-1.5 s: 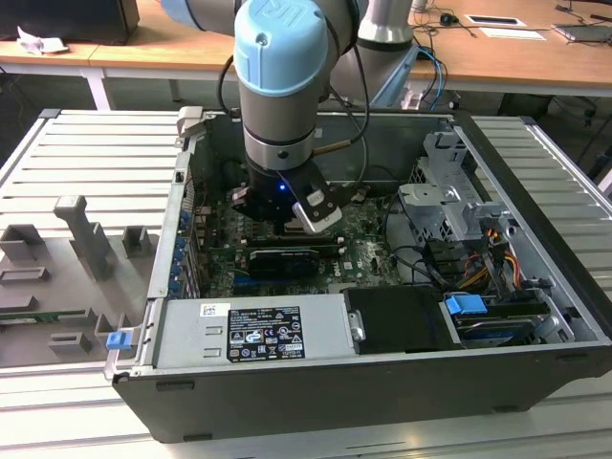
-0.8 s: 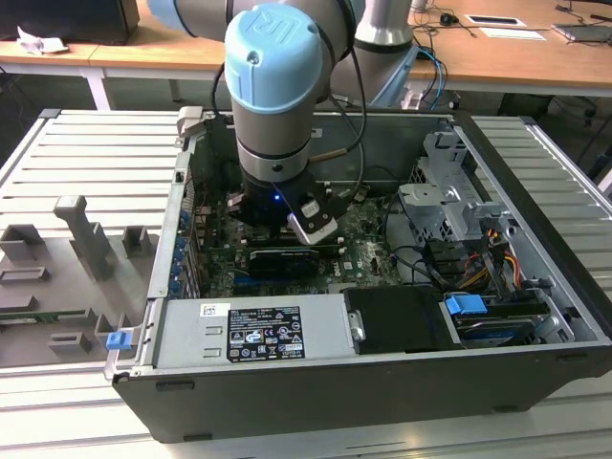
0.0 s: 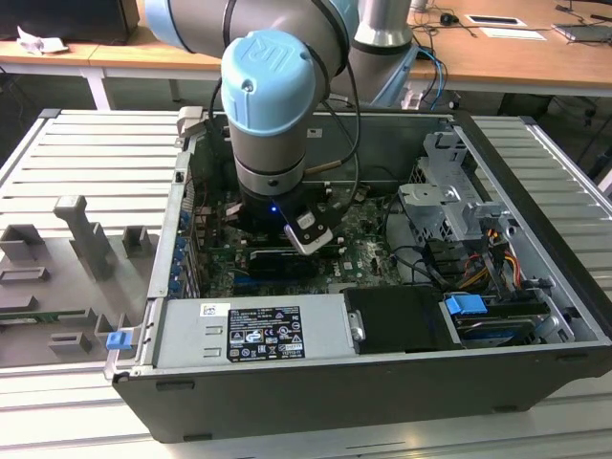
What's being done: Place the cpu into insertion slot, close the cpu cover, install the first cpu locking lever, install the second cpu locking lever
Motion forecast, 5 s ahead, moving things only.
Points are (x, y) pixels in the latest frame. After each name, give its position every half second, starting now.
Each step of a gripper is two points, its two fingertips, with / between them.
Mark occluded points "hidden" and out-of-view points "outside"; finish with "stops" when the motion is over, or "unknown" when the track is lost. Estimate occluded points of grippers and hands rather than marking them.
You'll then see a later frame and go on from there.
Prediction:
gripper: (274, 243)/(274, 243) (274, 238)/(274, 238) (273, 235)/(273, 235) (273, 235)/(272, 235) (273, 233)/(272, 233) (273, 221)/(272, 221) (274, 214)/(274, 214) (291, 213)/(291, 213) (293, 221)/(292, 221) (286, 226)/(286, 226) (281, 234)/(280, 234)

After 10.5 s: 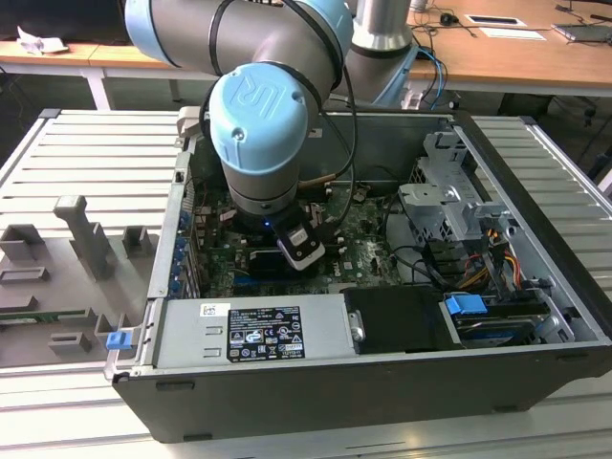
gripper: (269, 239)/(269, 239) (269, 240)/(269, 240) (269, 240)/(269, 240) (269, 239)/(269, 239) (269, 239)/(269, 239) (270, 237)/(270, 237) (271, 237)/(271, 237) (271, 237)/(271, 237) (271, 231)/(271, 231) (271, 224)/(271, 225) (271, 223)/(271, 223)

